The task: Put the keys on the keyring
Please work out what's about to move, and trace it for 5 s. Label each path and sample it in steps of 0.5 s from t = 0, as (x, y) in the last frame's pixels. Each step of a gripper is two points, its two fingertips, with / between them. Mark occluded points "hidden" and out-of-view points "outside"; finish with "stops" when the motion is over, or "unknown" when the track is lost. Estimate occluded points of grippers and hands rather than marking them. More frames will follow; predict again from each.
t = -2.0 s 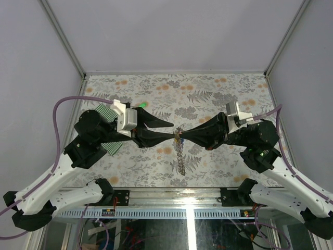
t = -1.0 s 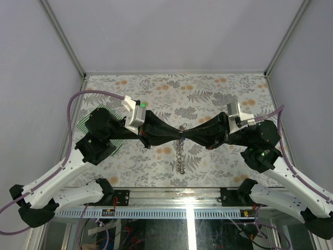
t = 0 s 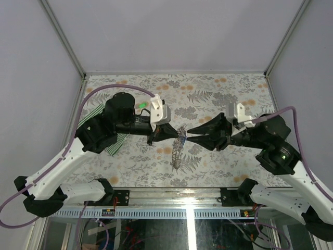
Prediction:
large metal keyring with tagged keys: (178, 148) (176, 152) (173, 156) (172, 158) (171, 158) (172, 158) (174, 157) (174, 156) (174, 155) (175, 153) (178, 149)
robot's left gripper: (179, 135)/(179, 135) (172, 138)/(172, 138) (171, 144)/(171, 144) (171, 147)/(171, 147) (171, 146)/(171, 146) (168, 140)/(168, 147) (166, 136)/(166, 148) (171, 137)/(171, 146) (171, 140)/(171, 143) (172, 141)/(172, 141) (176, 140)/(176, 140)
robot's right gripper: (186, 137)/(186, 131) (176, 144)/(177, 139) (174, 146)/(174, 140) (172, 145)/(172, 142) (172, 144)/(172, 144) (177, 144)/(177, 144) (178, 139)/(178, 139) (176, 137)/(176, 137) (176, 138)/(176, 138) (176, 134)/(176, 134) (178, 128)/(178, 128)

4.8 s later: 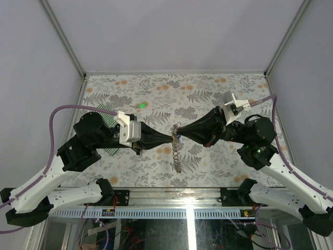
large metal keyring with tagged keys: (176, 148) (180, 149) (183, 145) (186, 147) (184, 149) (185, 150) (185, 156) (178, 160) (175, 157) stops
robot's left gripper: (174, 141)/(174, 141) (179, 138)/(179, 139) (172, 132)/(172, 138) (180, 126)/(181, 134) (183, 127)/(184, 134) (186, 132)/(186, 132) (183, 136)/(183, 136) (178, 144)/(178, 144) (177, 144)/(177, 144) (177, 144)/(177, 144) (173, 139)/(173, 145)
robot's right gripper: (178, 129)/(178, 129) (179, 125)/(179, 125) (186, 126)/(186, 126) (185, 128)/(185, 128) (186, 128)/(186, 128) (186, 129)/(186, 129) (189, 136)/(190, 130) (182, 144)/(182, 139) (178, 145)/(178, 140) (177, 144)/(177, 144) (179, 142)/(179, 142)

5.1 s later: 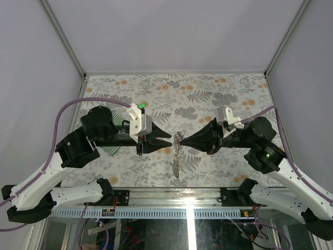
large metal keyring with tagged keys: (177, 155) (181, 154) (181, 155) (181, 144) (184, 132) (186, 129) (185, 128) (186, 131) (186, 134) stops
robot's left gripper: (173, 138)/(173, 144) (178, 134)/(178, 139) (179, 133)/(179, 138) (175, 122)/(178, 131) (181, 115)/(190, 128) (182, 119)/(190, 130) (184, 125)/(184, 126) (183, 129)/(183, 131) (183, 131)/(184, 132) stops
robot's right gripper: (181, 141)/(181, 141) (181, 138)/(181, 138) (182, 137)/(182, 137) (184, 125)/(184, 125) (190, 116)/(190, 116) (191, 115)/(191, 115) (192, 115)/(192, 115) (199, 112)/(203, 110) (196, 129)/(201, 120) (189, 132)/(191, 124) (187, 130)/(188, 123)

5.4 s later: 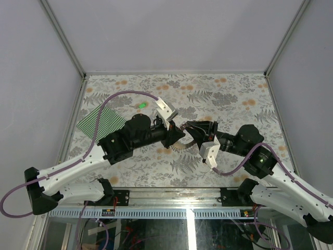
large metal keyring with tagged keys: (185, 135) (185, 135) (185, 135) (184, 134) (182, 134) (182, 134) (181, 133) (181, 134) (180, 135) (178, 137) (184, 142)
robot's left gripper: (184, 132)/(185, 133) (185, 132)/(185, 133) (185, 132)/(185, 133) (181, 129)/(182, 131) (181, 130)/(182, 131) (181, 130)/(181, 131) (180, 131)/(181, 132) (180, 131)/(181, 132) (181, 130)/(183, 132) (183, 127)/(187, 132) (176, 125)/(178, 129)

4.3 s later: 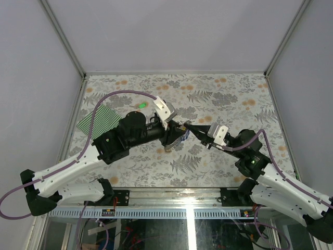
large metal keyring with tagged keys: (176, 137) (183, 139) (186, 148) (184, 152) (187, 153) (187, 154) (185, 154) (185, 153) (183, 154) (183, 154) (186, 149)
robot's left gripper: (183, 127)/(186, 131) (178, 124)/(181, 130) (180, 131)/(181, 136) (182, 135)/(183, 141) (185, 136)/(186, 142) (186, 141)/(186, 141) (185, 140)/(185, 140) (184, 141)/(184, 141) (184, 142)/(184, 142) (183, 137)/(184, 142) (171, 110)/(176, 117)
robot's right gripper: (185, 124)/(185, 124) (187, 125)/(187, 125) (187, 134)/(187, 134) (188, 138)/(188, 138) (188, 140)/(188, 140) (189, 140)/(189, 140) (194, 140)/(196, 131) (187, 142)/(187, 133) (184, 140)/(184, 136) (184, 139)/(184, 139) (187, 135)/(187, 135)

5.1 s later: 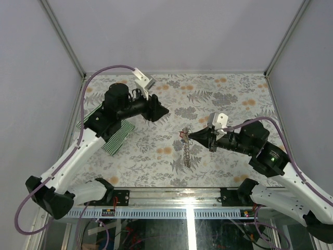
large metal keyring with tagged keys: (186, 148) (187, 151) (188, 154) (189, 155) (191, 155) (191, 157) stops
key with green tag: hidden hidden (141, 106) (141, 106) (141, 106) (142, 107) hidden hidden (141, 109) (142, 110) (148, 115)
robot's left gripper: (162, 104)/(168, 109) (135, 101)/(142, 99) (134, 103)/(142, 101) (133, 97)/(141, 96) (136, 100)/(143, 99) (139, 103)/(144, 103) (148, 112)/(151, 112) (137, 102)/(143, 102) (131, 105)/(139, 103) (134, 104)/(141, 103) (142, 110)/(149, 110)
robot's right gripper: (189, 135)/(189, 135) (192, 137)/(192, 137) (192, 139)/(192, 139) (192, 142)/(192, 142) (192, 143)/(192, 143) (193, 143)/(193, 143) (195, 145)/(195, 145) stops

